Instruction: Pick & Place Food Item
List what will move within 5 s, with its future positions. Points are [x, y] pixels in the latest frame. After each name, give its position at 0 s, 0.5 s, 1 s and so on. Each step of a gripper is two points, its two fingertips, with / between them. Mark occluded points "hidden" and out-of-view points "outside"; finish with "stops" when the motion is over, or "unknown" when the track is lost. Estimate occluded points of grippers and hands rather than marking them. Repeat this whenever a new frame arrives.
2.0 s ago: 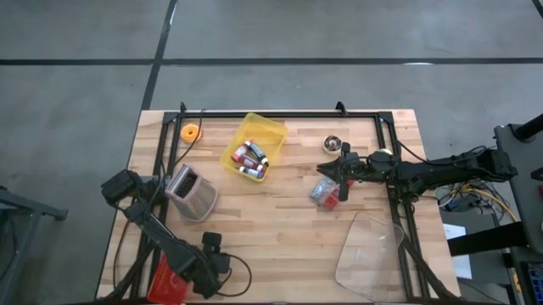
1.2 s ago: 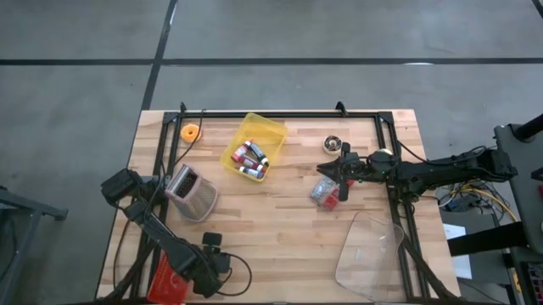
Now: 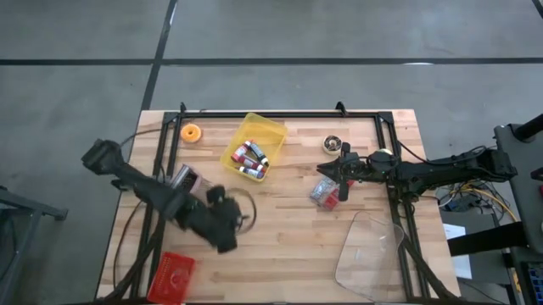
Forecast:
white bottle with black tip: hidden hidden hidden [233, 164] [233, 151] [238, 142] [245, 139] [245, 137] [244, 139] [243, 141] [241, 144]
robot's left gripper: [240, 212]/[243, 221] [245, 165]/[249, 172] [246, 162]/[250, 169] [248, 162]/[253, 168] [246, 140]/[250, 146] [249, 134]/[253, 140] [256, 133]/[259, 139] [254, 134]/[256, 139] [251, 134]/[255, 138] [246, 139]/[251, 143] [245, 139]/[250, 143]

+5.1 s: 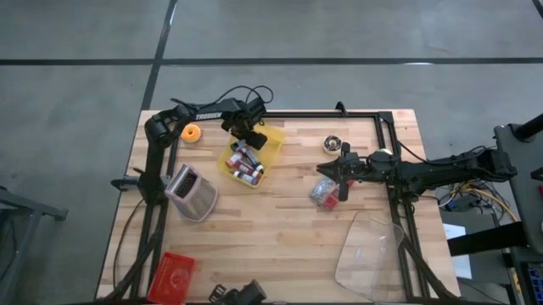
robot's left gripper: [244, 139]/[250, 143] [243, 140]/[248, 144] [241, 139]/[251, 145] [240, 137]/[251, 143] [244, 127]/[254, 134] [233, 127]/[244, 135] [260, 134]/[267, 147] [276, 160]/[283, 174] [289, 175]/[293, 190] [284, 166]/[288, 183] [267, 152]/[270, 170]

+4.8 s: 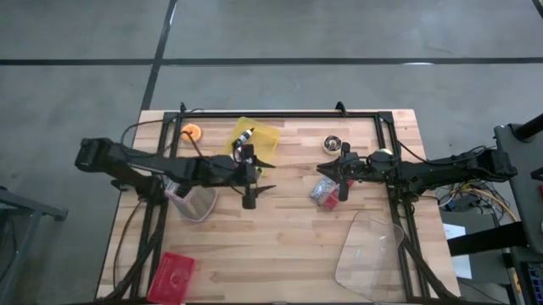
robot's left gripper: [275, 167]/[275, 184] [264, 145]/[267, 164] [253, 137]/[258, 156] stops
robot's right gripper: [317, 169]/[317, 167] [317, 169]/[317, 167] [317, 169]/[317, 168] [317, 170]/[317, 168] [315, 177]/[316, 175] [314, 180]/[315, 179] [321, 188]/[322, 187] [331, 196]/[334, 195] [327, 198]/[335, 194] [329, 195]/[344, 192] [329, 183]/[343, 181]

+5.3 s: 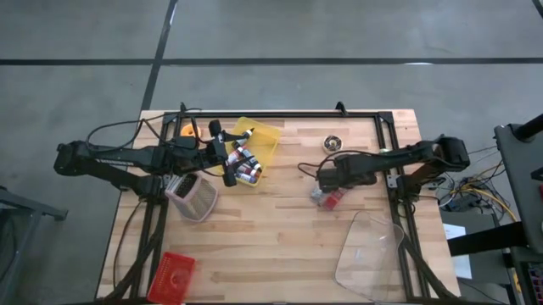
red and grey packet: [332, 190] [332, 190] [327, 189] [326, 188] [325, 188] [324, 188] [323, 188] [322, 187] [319, 183] [314, 179] [316, 194]
robot's right gripper: [337, 183]/[353, 181] [341, 186]/[355, 183] [335, 182]/[347, 181] [331, 181]/[342, 181] [329, 182]/[337, 181] [331, 183]/[333, 182] [332, 182]/[332, 182] [330, 178]/[330, 178] [325, 171]/[325, 171] [321, 165]/[321, 165] [318, 171]/[319, 171]

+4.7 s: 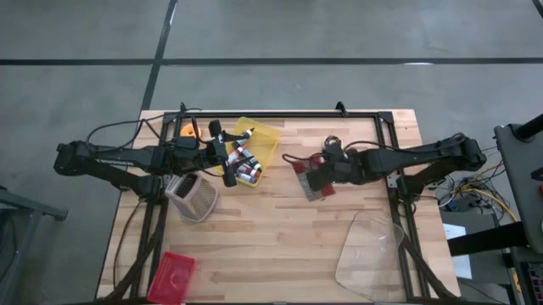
red and grey packet: [313, 179] [319, 204] [336, 234] [361, 255] [373, 259] [374, 260] [376, 263] [372, 263] [367, 263] [361, 263] [361, 263]
robot's right gripper: [320, 166]/[320, 166] [319, 181]/[319, 181] [336, 223]/[336, 222] [367, 240]/[367, 240] [377, 242]/[377, 242] [370, 246]/[370, 246] [383, 248]/[383, 248] [382, 251]/[382, 251] [373, 250]/[373, 250] [367, 255]/[367, 255] [369, 255]/[369, 255]

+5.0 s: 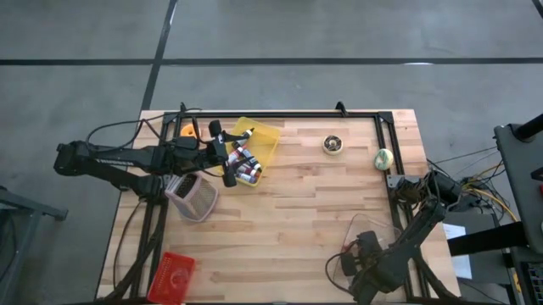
robot's right gripper: [369, 255]/[369, 255] [367, 256]/[370, 256] [365, 256]/[372, 255] [364, 256]/[373, 254] [364, 256]/[373, 254] [363, 253]/[373, 250] [355, 242]/[364, 238] [344, 219]/[352, 214] [331, 201]/[339, 195] [321, 185]/[327, 178] [318, 178]/[323, 171]

